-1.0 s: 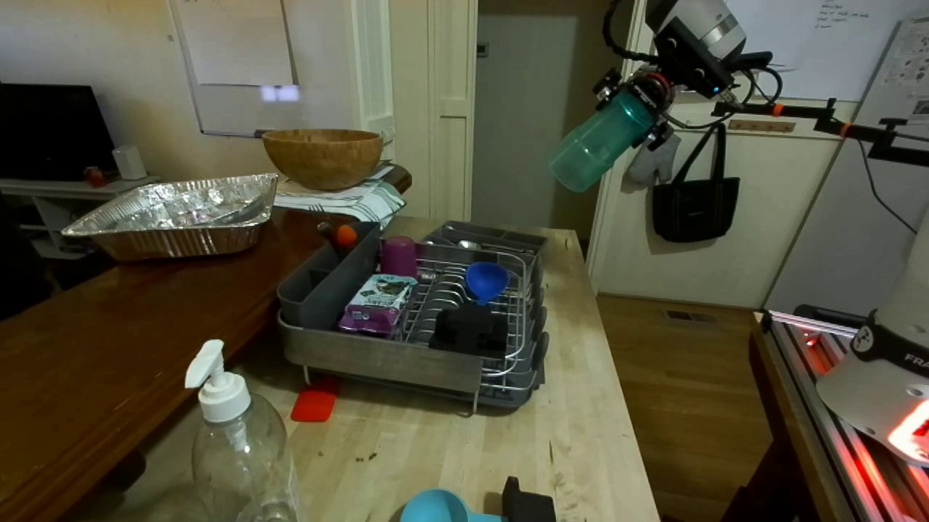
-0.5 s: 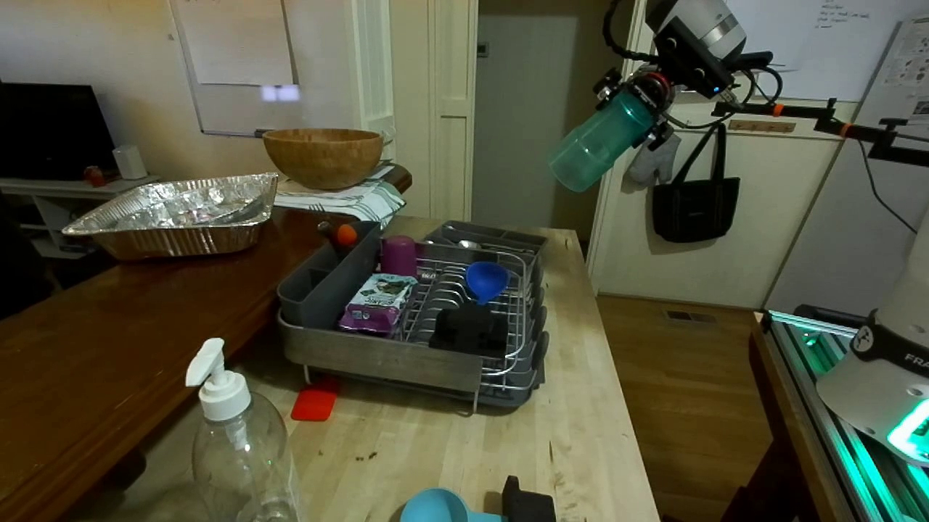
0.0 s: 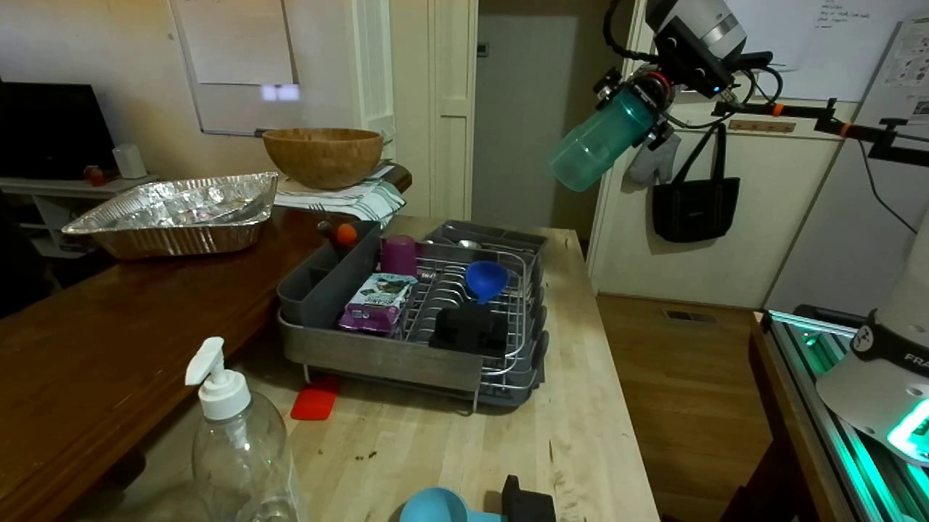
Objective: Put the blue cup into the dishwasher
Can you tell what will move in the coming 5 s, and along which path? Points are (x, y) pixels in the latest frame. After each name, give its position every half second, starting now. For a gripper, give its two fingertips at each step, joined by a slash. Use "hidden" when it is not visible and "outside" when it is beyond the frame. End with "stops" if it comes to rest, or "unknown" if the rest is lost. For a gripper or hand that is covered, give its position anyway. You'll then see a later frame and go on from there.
translucent teal-blue cup: (599, 142) (599, 142) (592, 144) (584, 153) (578, 161) (572, 168) (549, 173) (528, 193) (516, 214) (502, 243) (500, 252)
gripper: (639, 144)/(605, 110) (639, 144)/(605, 110) (631, 147)/(598, 112) (622, 155)/(588, 121) (617, 169)/(579, 139) (614, 167)/(577, 138) (586, 170)/(552, 142) (566, 185)/(529, 160) (555, 207)/(518, 185) (540, 233)/(503, 213) (524, 250)/(486, 232)

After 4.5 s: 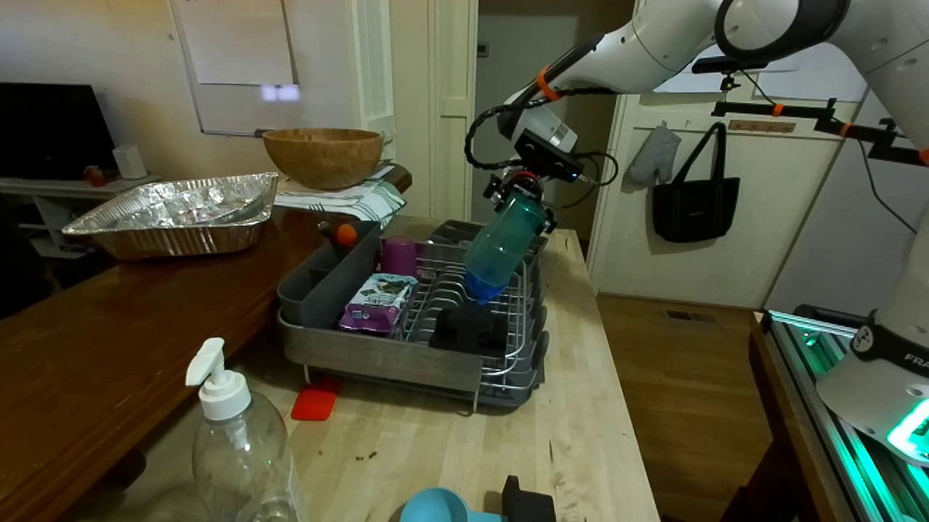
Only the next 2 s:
translucent teal-blue cup: (502, 242) (500, 252) (497, 261) stops
gripper: (541, 232)/(504, 211) (525, 250)/(487, 231) (523, 247)/(475, 229) (525, 236)/(474, 217) (506, 231)/(448, 200)

